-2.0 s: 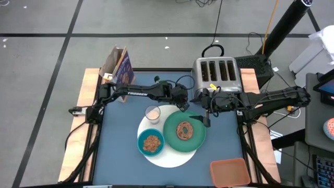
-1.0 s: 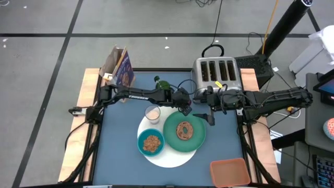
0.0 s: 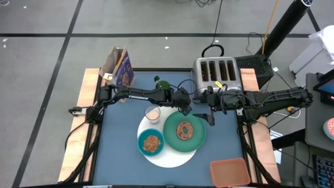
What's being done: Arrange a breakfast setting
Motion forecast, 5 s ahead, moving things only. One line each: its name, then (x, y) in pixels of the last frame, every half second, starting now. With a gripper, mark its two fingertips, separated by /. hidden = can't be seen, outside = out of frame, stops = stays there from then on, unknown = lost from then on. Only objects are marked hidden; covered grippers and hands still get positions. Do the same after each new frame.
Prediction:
robot's left gripper: (182, 98)/(187, 103) (182, 98)/(187, 103) (182, 98)/(186, 103) (180, 98)/(186, 104) (180, 97)/(187, 104) (180, 95)/(187, 103) (174, 82)/(182, 90) (149, 78)/(158, 83) (156, 83)/(164, 86) (156, 81)/(165, 85) (157, 78)/(166, 81)

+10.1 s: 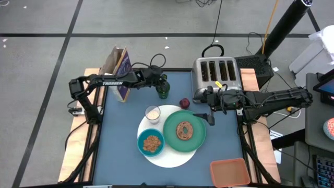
spoon with light blue handle: (163, 86) (163, 86) (163, 86) (163, 85) (164, 85) (166, 85) (167, 86) (165, 83) (141, 103) (132, 130) (134, 140)
green glass: (163, 90) (163, 90) (163, 90) (163, 90) (163, 90) (166, 91) (172, 93) stops
robot's left gripper: (161, 77)/(166, 81) (162, 77)/(166, 80) (164, 77)/(166, 80) (165, 78)/(165, 79) (164, 78)/(165, 78) (165, 76)/(165, 76) (165, 76)/(165, 76) (163, 71)/(163, 71) (138, 86)/(138, 86) (128, 116)/(128, 116) (133, 130)/(133, 130)

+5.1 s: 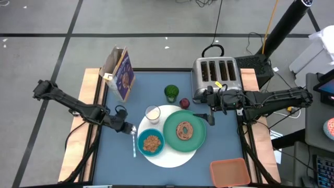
robot's left gripper: (132, 130)/(132, 130) (130, 130)/(130, 130) (128, 129)/(129, 129) (127, 128)/(128, 129) (126, 130)/(129, 130) (132, 134)/(133, 134) (137, 123)/(137, 124) (130, 108)/(130, 108) (127, 102)/(127, 103) (130, 103)/(130, 104) (130, 102)/(130, 102)
robot's right gripper: (193, 114)/(193, 99) (193, 114)/(193, 99) (193, 114)/(193, 99) (193, 114)/(193, 99) (193, 114)/(193, 99) (196, 112)/(196, 98) (206, 104)/(206, 96) (212, 102)/(212, 101) (212, 105)/(212, 105) (212, 109)/(212, 109) (212, 109)/(212, 109)

